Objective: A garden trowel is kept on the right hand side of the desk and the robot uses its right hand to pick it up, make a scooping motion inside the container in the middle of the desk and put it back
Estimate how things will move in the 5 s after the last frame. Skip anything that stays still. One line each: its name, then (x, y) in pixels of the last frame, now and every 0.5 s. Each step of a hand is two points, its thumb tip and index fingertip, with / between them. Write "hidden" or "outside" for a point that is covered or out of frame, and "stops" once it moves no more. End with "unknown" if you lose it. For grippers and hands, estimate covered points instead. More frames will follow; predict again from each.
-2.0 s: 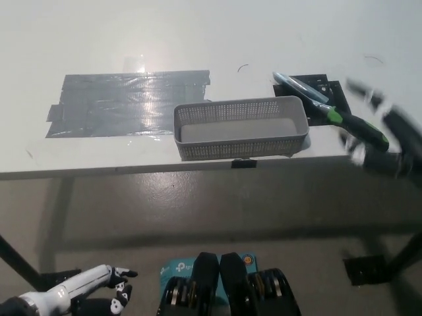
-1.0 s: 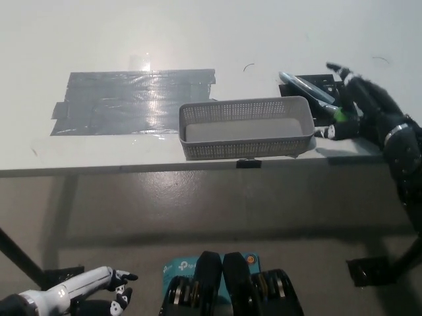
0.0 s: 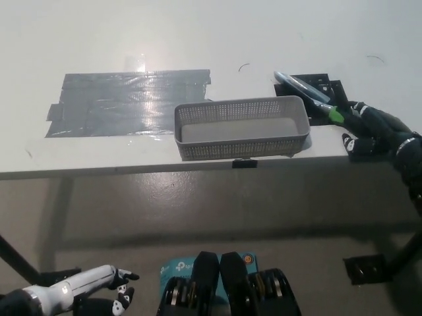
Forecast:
garden trowel with green and black handle: (333, 111) (332, 109) (334, 105) (333, 101) (340, 103) (351, 107) (390, 73) (383, 33) (371, 65) (358, 98) (352, 93)
left robot hand: (131, 288)/(139, 277) (134, 285)/(141, 276) (135, 284)/(143, 275) (136, 284)/(144, 273) (136, 294)/(145, 283) (135, 303)/(144, 293) (132, 305)/(141, 295) (133, 301)/(142, 291) (132, 297)/(141, 286) (132, 289)/(140, 279) (131, 285)/(140, 274)
right robot hand: (344, 135)/(349, 103) (351, 128)/(345, 101) (351, 123)/(343, 94) (344, 122)/(338, 94) (347, 128)/(349, 101) (361, 128)/(357, 103) (405, 98)/(397, 69) (407, 58)/(391, 28) (414, 87)/(389, 61) (404, 111)/(381, 91) (400, 103)/(377, 84)

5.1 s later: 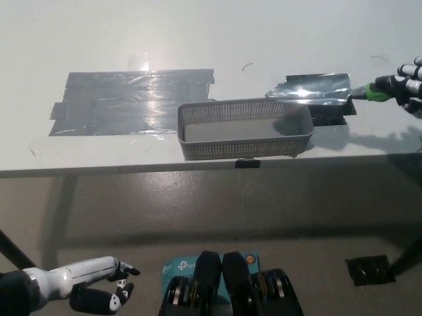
garden trowel with green and black handle: (351, 92) (356, 88) (363, 103) (343, 105) (337, 110) (315, 114) (270, 122) (254, 121) (253, 112) hidden (351, 53)
left robot hand: (131, 284)/(140, 273) (131, 279)/(140, 267) (132, 274)/(140, 262) (134, 273)/(143, 262) (139, 260)/(148, 248) (146, 258)/(154, 246) (151, 265)/(159, 253) (152, 283)/(160, 272) (149, 298)/(157, 288) (144, 308)/(152, 298) (138, 313)/(146, 302)
right robot hand: (400, 101)/(376, 82) (402, 96)/(379, 77) (402, 108)/(382, 92) (374, 109)/(352, 97) (365, 112)/(342, 103) (343, 117)/(320, 107) (302, 126)/(277, 114) (288, 130)/(263, 115) (312, 81)/(298, 63) (367, 16)/(357, 0) (374, 71)/(367, 47)

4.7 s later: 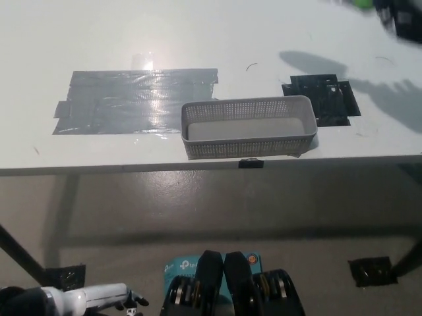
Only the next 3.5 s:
garden trowel with green and black handle: (356, 1) (348, 87) (341, 102) (338, 109) stops
left robot hand: (140, 314)/(148, 303) (137, 312)/(145, 302) (137, 313)/(145, 303) (137, 315)/(145, 305) (137, 315)/(145, 310) (136, 315)/(144, 311) (138, 315)/(147, 315) (140, 315)/(149, 315)
right robot hand: (384, 18)/(374, 0) (368, 105)/(362, 78) (358, 124)/(355, 88) (356, 132)/(355, 85) (370, 170)/(367, 113) (360, 277)/(354, 228) (362, 282)/(359, 238) (364, 280)/(360, 240)

